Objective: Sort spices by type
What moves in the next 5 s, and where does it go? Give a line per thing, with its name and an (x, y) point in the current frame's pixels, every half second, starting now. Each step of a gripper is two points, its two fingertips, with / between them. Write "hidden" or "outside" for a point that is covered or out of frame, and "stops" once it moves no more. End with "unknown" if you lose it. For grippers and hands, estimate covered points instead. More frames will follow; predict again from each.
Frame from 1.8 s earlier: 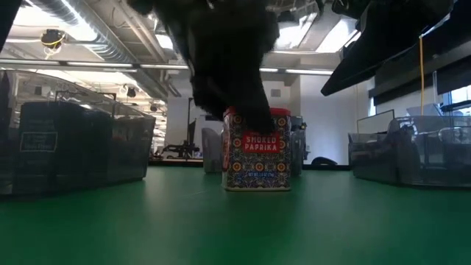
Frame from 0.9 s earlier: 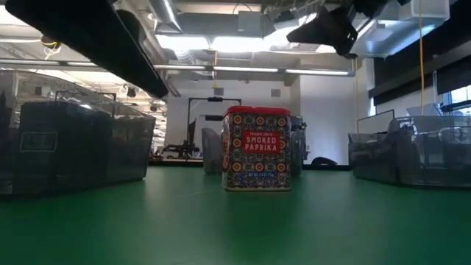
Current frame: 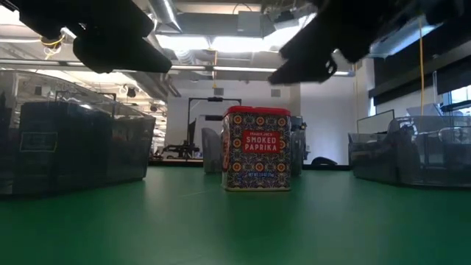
red-lidded smoked paprika tin: (257, 149) (257, 149) (264, 124) (317, 95) (384, 77) (385, 115) (383, 143) (380, 152) stops
robot's left gripper: (169, 67)/(149, 30) (169, 67)/(149, 31) (169, 68)/(149, 32) (169, 69)/(149, 33) (174, 73)/(159, 40) (174, 78)/(161, 48) (177, 80)/(167, 51) (177, 80)/(167, 51) (183, 81)/(174, 59) (179, 110)/(167, 107) (177, 115)/(167, 115)
robot's right gripper: (278, 60)/(269, 85) (260, 121)/(254, 131) (263, 128)/(258, 132) (326, 36)/(320, 50) (388, 69)/(387, 76) (395, 119)/(400, 122) (382, 125)/(389, 126) (379, 139)/(388, 140) (373, 83)/(384, 85) (365, 93)/(379, 88) (362, 125)/(378, 118)

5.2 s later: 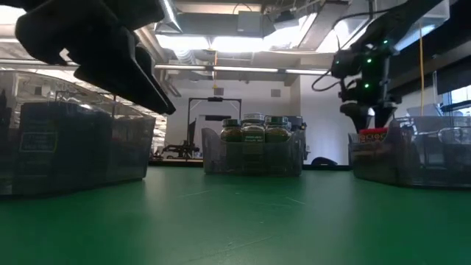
robot's left gripper: (172, 113)/(164, 112) (167, 110)/(161, 98) (163, 106)/(153, 91) stops
robot's right gripper: (361, 138)/(378, 132) (364, 140)/(379, 129) (371, 152)/(385, 138) (377, 156)/(387, 144) (364, 152)/(373, 142) (367, 141)/(375, 132) (367, 153)/(376, 144) (365, 150)/(375, 142) (363, 143)/(373, 136) (362, 150)/(373, 142) (361, 152)/(372, 144)

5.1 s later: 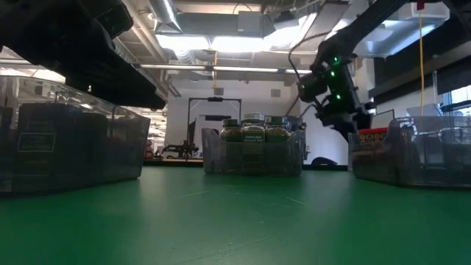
red-lidded smoked paprika tin: (358, 155) (358, 155) (358, 155) (355, 155) (359, 121) (375, 78) (400, 96) (409, 132) (401, 146) (402, 152) (402, 152)
robot's left gripper: (164, 106)/(154, 93) (164, 106)/(153, 93) (164, 106)/(153, 93) (164, 106)/(153, 93) (164, 106)/(153, 93) (164, 106)/(154, 92) (165, 105)/(158, 91) (166, 105)/(160, 91) (166, 105)/(161, 91) (178, 85)/(174, 67) (214, 9)/outside
robot's right gripper: (357, 148)/(368, 141) (357, 139)/(368, 133) (361, 151)/(372, 145) (360, 157)/(368, 154) (350, 120)/(357, 120) (377, 76)/(380, 81) (416, 89)/(411, 96) (410, 138)/(404, 133) (397, 151)/(391, 144) (417, 106)/(402, 103) (365, 70)/(356, 70)

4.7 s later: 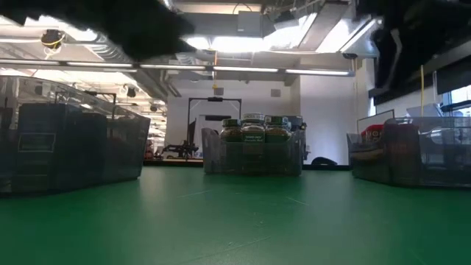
robot's left gripper: (196, 49)/(194, 31) (212, 17)/(219, 6) (168, 68)/(177, 73) (143, 90)/(159, 99) (127, 98)/(147, 107) (105, 112)/(125, 123) (108, 123)/(125, 137) (105, 132)/(117, 148) (104, 149)/(115, 160) (117, 151)/(121, 156) (142, 114)/(146, 117)
robot's right gripper: (391, 89)/(379, 87) (365, 82)/(356, 80) (325, 61)/(319, 66) (318, 61)/(312, 62) (305, 78)/(303, 78) (304, 79)/(302, 79) (304, 79)/(302, 79) (303, 88)/(301, 86) (303, 91)/(301, 89) (308, 94)/(303, 92) (371, 61)/(350, 74)

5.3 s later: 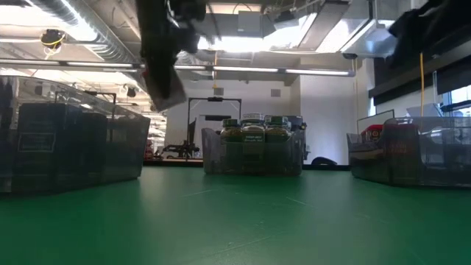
red-lidded smoked paprika tin: (163, 86) (249, 57) (336, 28) (387, 64) (392, 112) (382, 143) (380, 150) stops
robot's left gripper: (164, 98)/(166, 98) (236, 60)/(239, 50) (335, 29)/(349, 15) (388, 48)/(410, 37) (397, 108)/(418, 106) (378, 123)/(398, 124) (376, 63)/(403, 49) (358, 54)/(398, 32) (344, 57)/(393, 35) (341, 63)/(392, 43) (340, 67)/(389, 49)
robot's right gripper: (429, 42)/(394, 67) outside/(463, 74) outside outside outside outside/(470, 71) outside outside outside outside outside

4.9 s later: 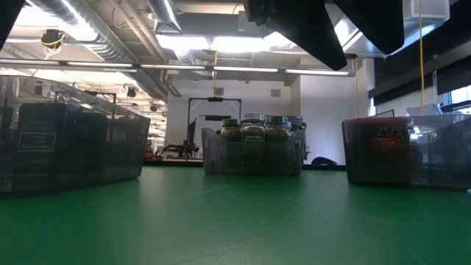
dark green spice tin: hidden hidden hidden (372, 73) (344, 104) (317, 134) (303, 148) (301, 149) (301, 149) (274, 107) (228, 37)
robot's left gripper: (340, 66)/(390, 48) (340, 67)/(388, 50) (268, 77)/(288, 74) (172, 36)/(144, 41) outside (170, 26)/(154, 8) (187, 63)/(192, 42) (270, 56)/(288, 26) (300, 127)/(317, 115) (308, 134)/(314, 130) (240, 30)/(240, 15)
robot's right gripper: outside outside outside (382, 79)/(370, 88) (313, 123)/(310, 127) (307, 138)/(303, 140) (309, 149)/(299, 150) (402, 77)/(367, 85) (449, 136)/(410, 131) (436, 132)/(402, 128) (435, 129)/(401, 127)

